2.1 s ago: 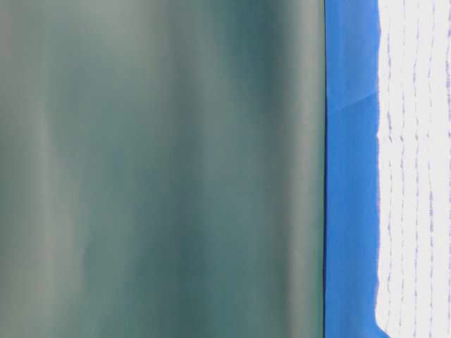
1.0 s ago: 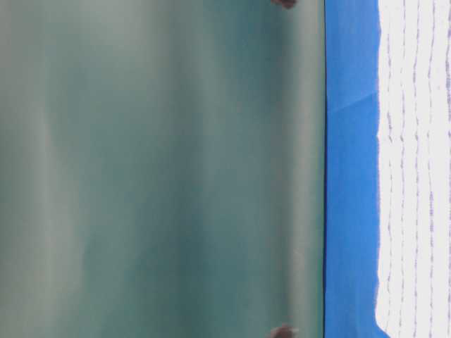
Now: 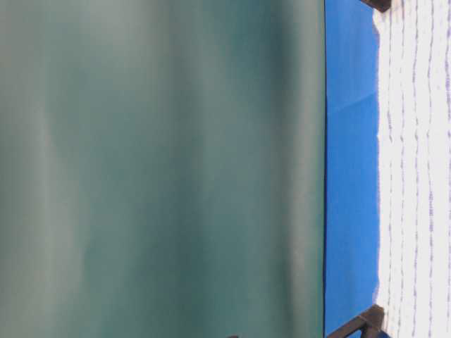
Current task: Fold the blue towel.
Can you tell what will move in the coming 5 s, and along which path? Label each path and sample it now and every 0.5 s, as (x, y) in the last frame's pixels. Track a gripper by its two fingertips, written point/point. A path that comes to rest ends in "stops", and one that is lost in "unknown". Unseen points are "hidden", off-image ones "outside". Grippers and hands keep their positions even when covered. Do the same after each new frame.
white towel with blue stripes: (417, 168) (416, 168) (408, 170) (399, 172) (400, 169) (430, 169) (446, 169) stops
left gripper: (383, 312)/(376, 306) (374, 310)/(368, 305) (346, 310)/(338, 305) (344, 323)/(335, 318) outside outside outside outside outside outside outside
right gripper: (390, 6)/(383, 11) (382, 7)/(375, 12) (355, 8)/(348, 13) (359, 0)/(354, 0) outside outside outside outside outside outside outside

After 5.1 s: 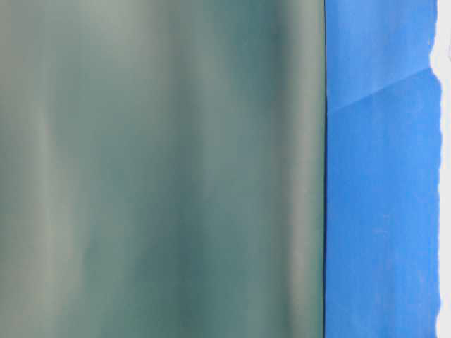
white towel with blue stripes: (445, 169) (427, 175) (407, 173) (377, 165) (374, 95) (384, 39) (391, 46) (395, 101) (396, 139) (403, 157) (407, 161)
left gripper: outside outside outside (350, 260)/(340, 252) (349, 62)/(337, 55) (335, 0)/(324, 0) (371, 0)/(360, 0) (445, 33)/(434, 27) (450, 95)/(450, 88) (430, 135)/(428, 128) (333, 206)/(324, 199)
right gripper: outside outside outside (273, 56)/(266, 61) (248, 87)/(241, 92) (257, 67)/(252, 72) (278, 88)/(273, 93) (296, 144)/(289, 149) (314, 169)/(307, 175) (316, 167)/(310, 172) (284, 133)/(277, 139)

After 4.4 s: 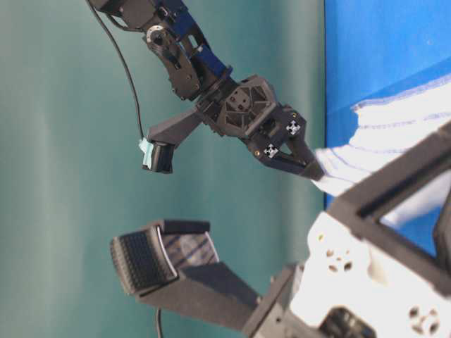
white towel with blue stripes: (402, 156) (406, 160) (410, 163) (410, 163) (410, 163) (410, 163) (410, 164) (408, 166) (407, 166) (397, 167) (410, 165)
left gripper: (450, 120)/(450, 113) (354, 191)/(347, 184) (279, 248)/(266, 241) (284, 253)/(273, 246) (284, 235)/(274, 230) (335, 214)/(326, 210) (366, 206)/(358, 200) (366, 207)/(361, 202) (364, 207)/(360, 202) (342, 212)/(337, 207) (382, 220)/(379, 214)
right gripper: (323, 174)/(317, 180) (291, 140)/(284, 146) (267, 105)/(259, 112) (272, 68)/(264, 75) (284, 83)/(276, 89) (334, 106)/(326, 113) (369, 113)/(362, 121) (369, 120)/(364, 126) (367, 121)/(363, 127) (342, 120)/(336, 127) (382, 106)/(374, 113)

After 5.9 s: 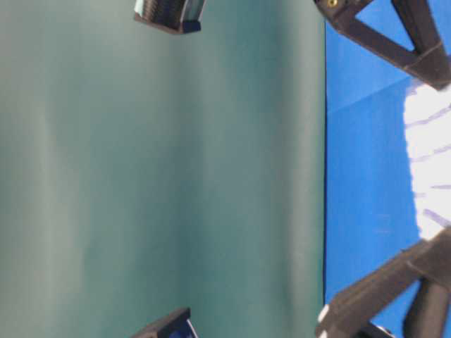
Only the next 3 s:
white towel with blue stripes: (434, 162) (440, 167) stops
left gripper: (450, 232)/(450, 225) (450, 255)/(450, 248) (450, 269)/(450, 254) (450, 279)/(441, 261) (347, 303)/(330, 294) outside outside
right gripper: (450, 82)/(440, 89) (450, 80)/(448, 88) (450, 77)/(450, 83) (450, 63)/(445, 77) (365, 35)/(330, 61) outside outside

